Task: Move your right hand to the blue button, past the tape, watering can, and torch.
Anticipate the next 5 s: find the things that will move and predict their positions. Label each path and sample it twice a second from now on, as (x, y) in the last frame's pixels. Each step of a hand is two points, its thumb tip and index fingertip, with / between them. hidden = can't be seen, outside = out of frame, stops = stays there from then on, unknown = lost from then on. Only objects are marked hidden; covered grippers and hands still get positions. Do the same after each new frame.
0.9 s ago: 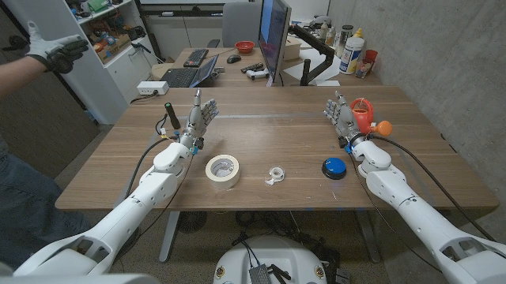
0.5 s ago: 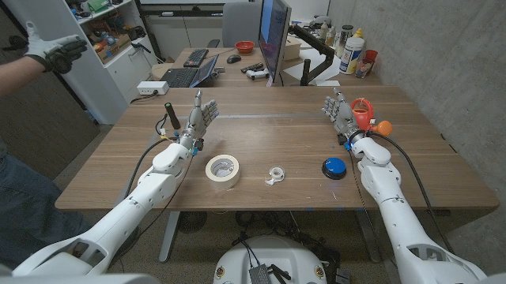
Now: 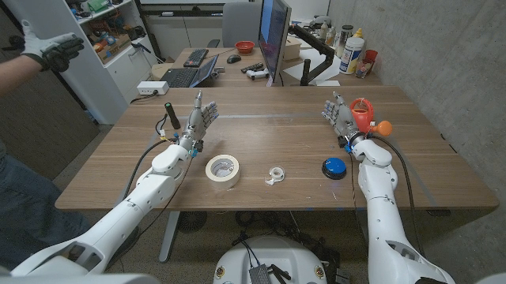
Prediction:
left robot hand: (201, 91)/(214, 103) (201, 91)/(215, 103) (202, 92)/(215, 103) (203, 92)/(216, 103) (205, 92)/(216, 103) (206, 92)/(217, 103) (207, 92)/(218, 103) (208, 92)/(220, 103) (211, 93)/(222, 104) stops
right robot hand: (334, 92)/(326, 101) (332, 92)/(324, 101) (330, 93)/(323, 102) (327, 94)/(323, 103) (325, 95)/(323, 103) (324, 97)/(324, 103) (322, 101)/(326, 106) (321, 104)/(328, 108) (319, 109)/(328, 111) (318, 114)/(330, 115) (317, 118)/(331, 118)
gloved human hand: (24, 21)/(74, 34) (16, 18)/(68, 30) (9, 18)/(63, 27) (2, 20)/(57, 25) (0, 20)/(52, 21) (0, 24)/(48, 21) (0, 30)/(44, 21) (0, 37)/(41, 22) (0, 42)/(37, 22) (1, 46)/(34, 24) (4, 47)/(31, 26)

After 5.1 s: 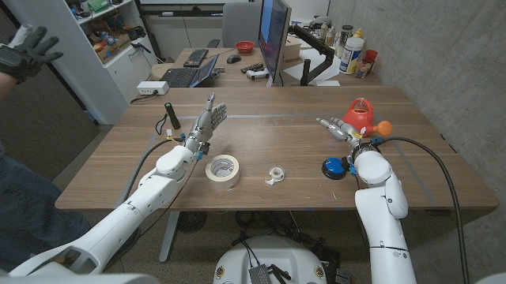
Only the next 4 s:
right robot hand: (317, 119)/(331, 119) (315, 124)/(332, 122) (315, 129)/(333, 126) (314, 131)/(333, 129) (312, 136)/(332, 133) (308, 140)/(330, 136) (305, 144)/(327, 140) (304, 146)/(326, 143) (304, 148)/(326, 144)
gloved human hand: (5, 47)/(30, 26) (4, 50)/(28, 29) (2, 53)/(26, 32) (2, 54)/(25, 34) (2, 58)/(27, 37) (2, 61)/(24, 40) (2, 65)/(25, 44) stops

